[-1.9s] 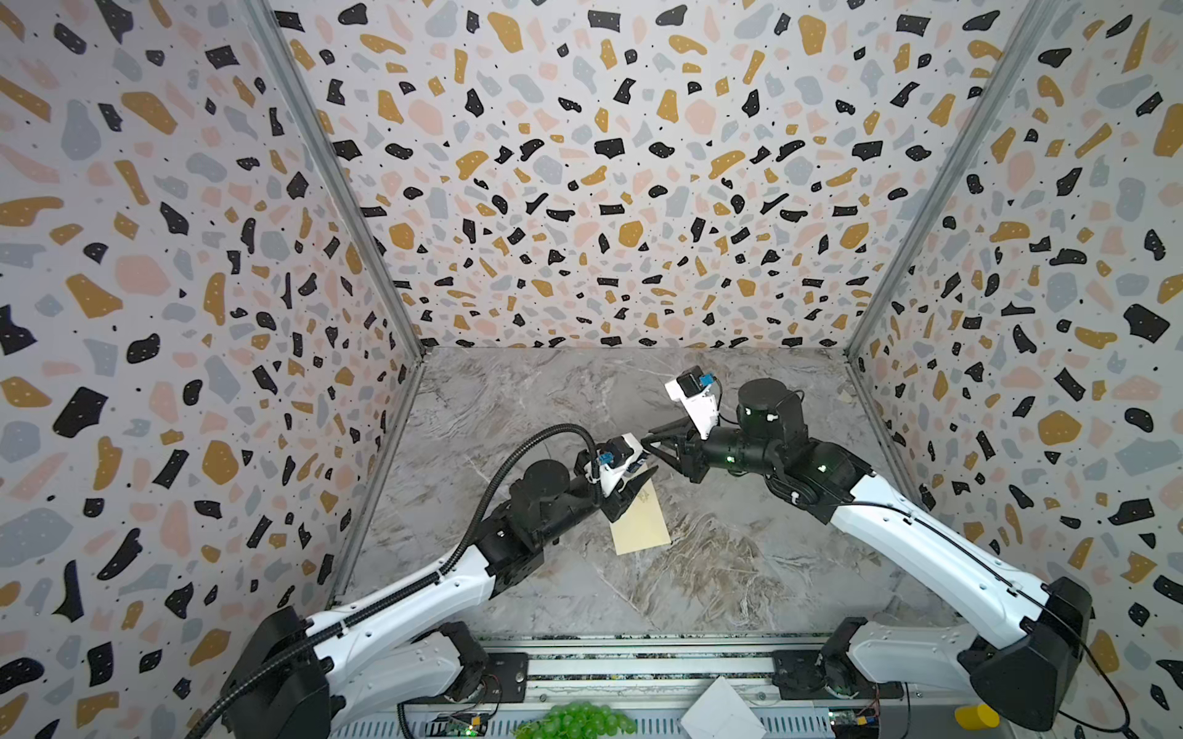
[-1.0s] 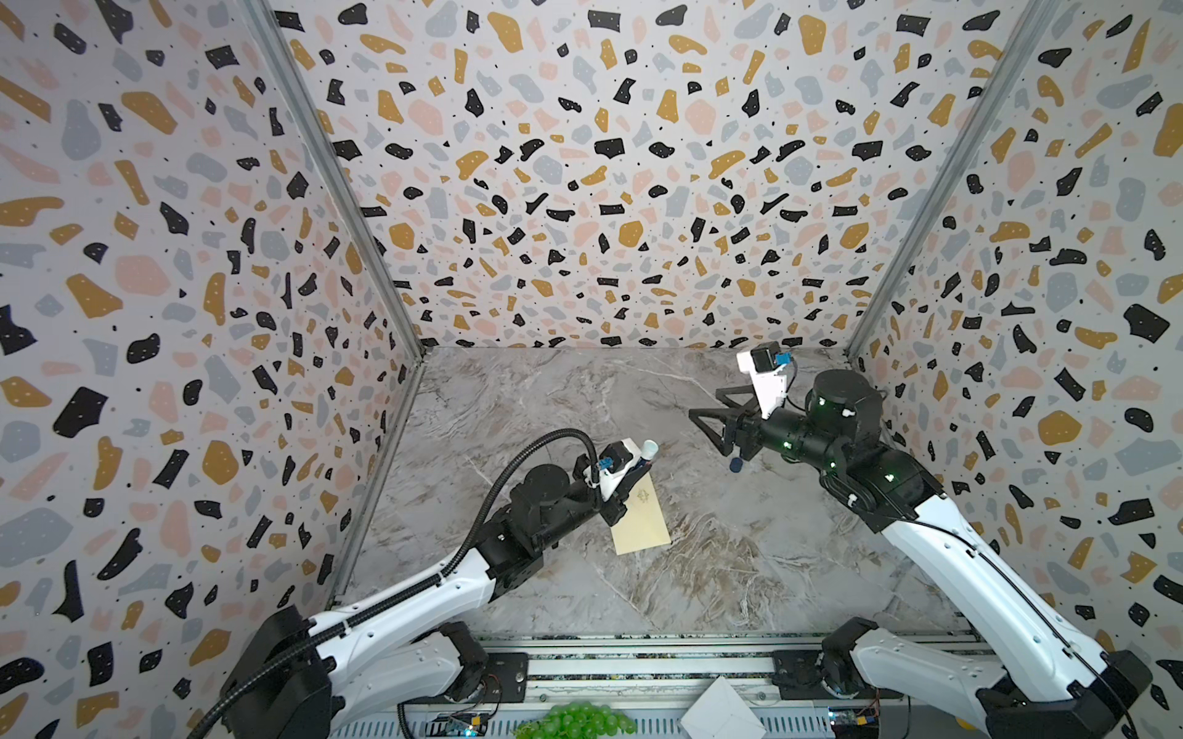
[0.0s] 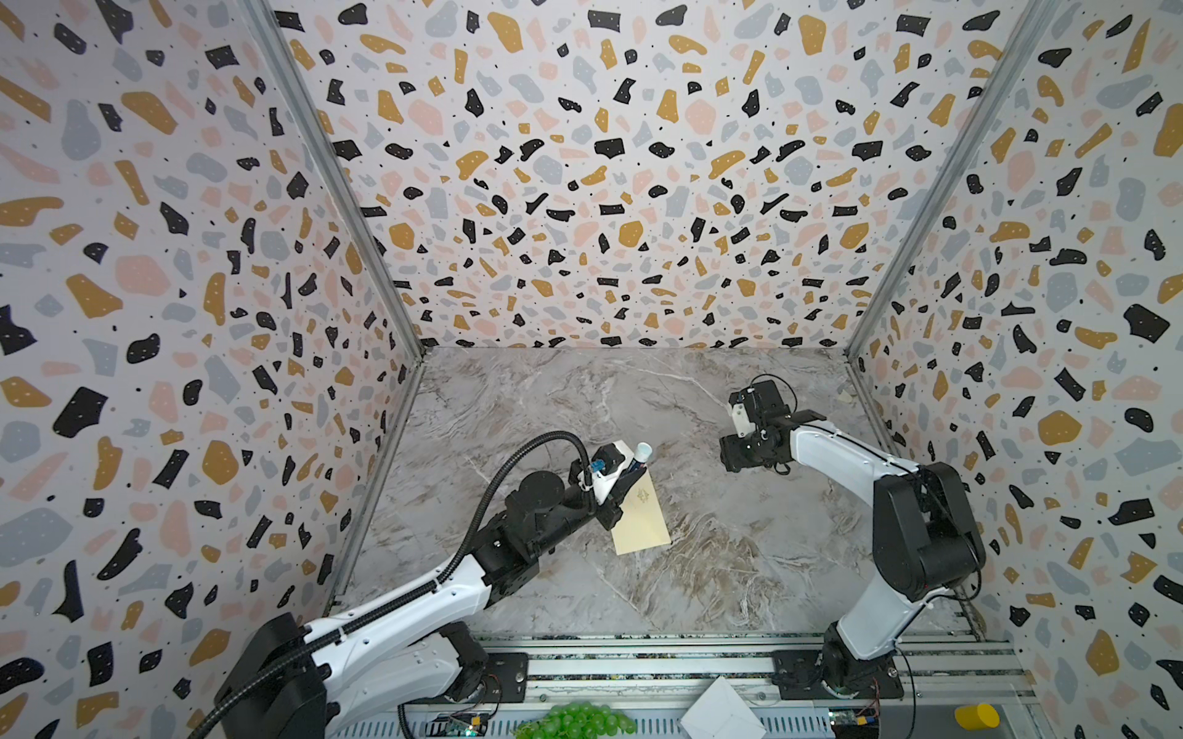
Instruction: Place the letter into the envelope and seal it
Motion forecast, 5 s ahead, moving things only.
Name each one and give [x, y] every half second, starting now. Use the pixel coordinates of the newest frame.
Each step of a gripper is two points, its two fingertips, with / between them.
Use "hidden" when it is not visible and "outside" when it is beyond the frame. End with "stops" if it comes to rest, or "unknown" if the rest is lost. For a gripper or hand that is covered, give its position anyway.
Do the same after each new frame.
glue stick: [630, 473] [630, 473] [630, 473] [633, 478] [637, 484] [641, 490] [641, 491] [641, 493] stops
blue glue cap: [736, 464] [736, 464] [736, 464] [720, 462] [700, 460] [680, 459] [668, 467] [663, 472] [660, 474] stops
robot's left gripper: [635, 459]/[642, 467] [636, 459]/[643, 468] [636, 460]/[644, 468] [636, 460]/[644, 468] [643, 469]/[650, 478] [652, 477]/[658, 487] stops
robot's right gripper: [723, 459]/[750, 454] [729, 466]/[750, 463] [730, 462]/[744, 459] [732, 463]/[742, 461] [719, 418]/[728, 416] [675, 452]/[680, 447] [663, 467]/[667, 460] [658, 470]/[662, 464] stops

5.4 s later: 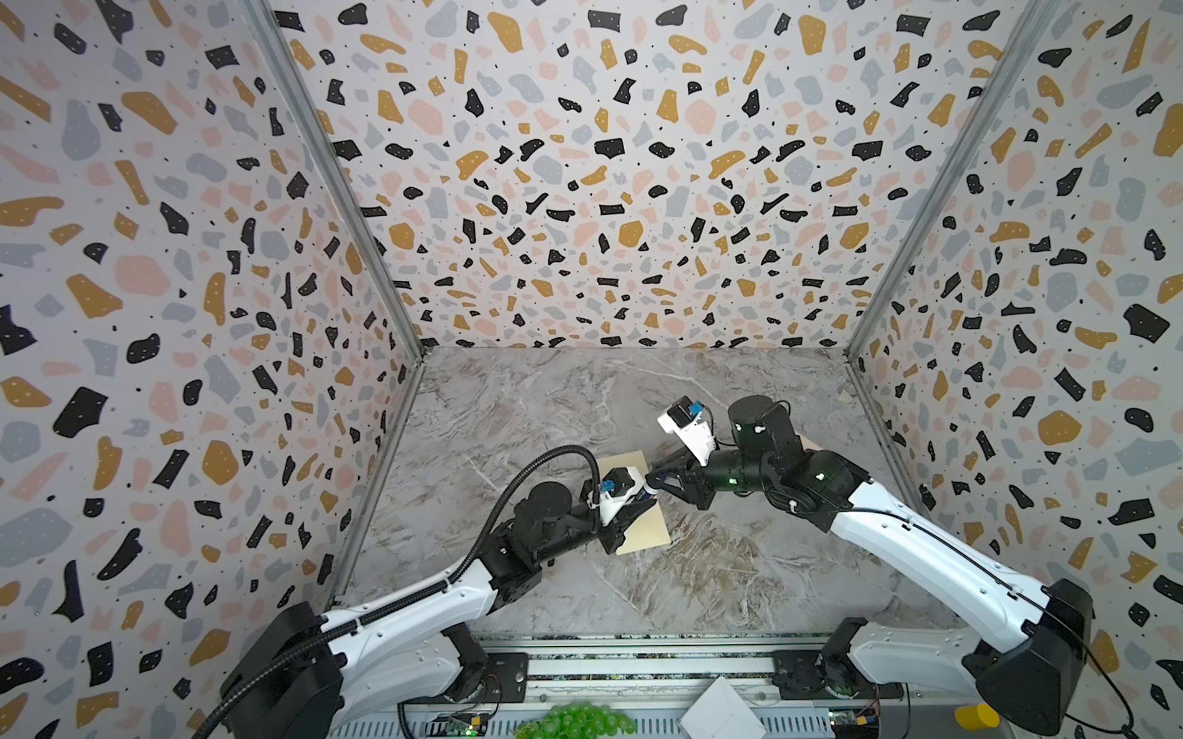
glue stick: [636, 504] [628, 512] [623, 514] [621, 505] [619, 497] [622, 497] [622, 499] [618, 509] [613, 520] [609, 492] [596, 457]
blue glue cap: [653, 482] [645, 493] [638, 497] [638, 484] [638, 471] [639, 472] [639, 475] [635, 485] [628, 500] [624, 467] [599, 432]
robot's left gripper: [647, 488]/[653, 498] [637, 499]/[643, 508] [629, 502]/[635, 510] [622, 513]/[628, 521] [634, 475]/[641, 484] [638, 475]/[645, 484] [638, 478]/[644, 487] [629, 491]/[636, 500] [620, 506]/[626, 515] [624, 463]/[631, 472] [603, 444]/[612, 448]
robot's right gripper: [645, 481]/[651, 473] [638, 494]/[644, 487] [626, 501]/[633, 494] [620, 514]/[627, 507] [631, 480]/[644, 463] [645, 460]/[666, 431] [642, 470]/[665, 445] [633, 480]/[653, 460] [624, 502]/[643, 484] [633, 544]/[652, 527] [664, 459]/[690, 430]

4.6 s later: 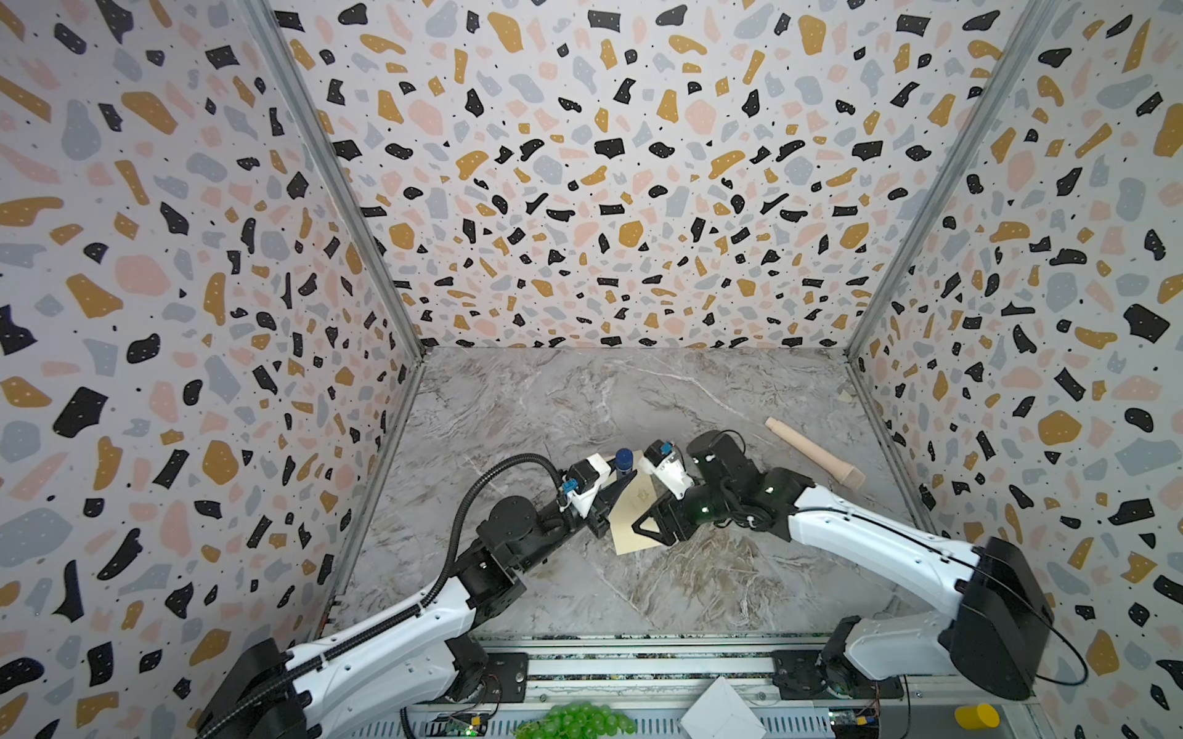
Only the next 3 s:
glue stick: [608, 484] [593, 451] hidden hidden hidden [560, 490] [560, 490]
blue glue cap: [623, 458] [593, 425] hidden hidden hidden [560, 469] [560, 469]
robot's left gripper: [624, 460]/[632, 469] [589, 437]/[599, 439] [559, 484]/[568, 484] [559, 487]/[574, 486] [551, 478]/[579, 475] [454, 464]/[505, 447] [437, 479]/[485, 464]
robot's right gripper: [633, 528]/[652, 510] [674, 454]/[703, 427] [696, 451]/[728, 433] [708, 455]/[740, 439] [718, 447]/[753, 434] [786, 452]/[833, 460] [773, 462]/[820, 463]

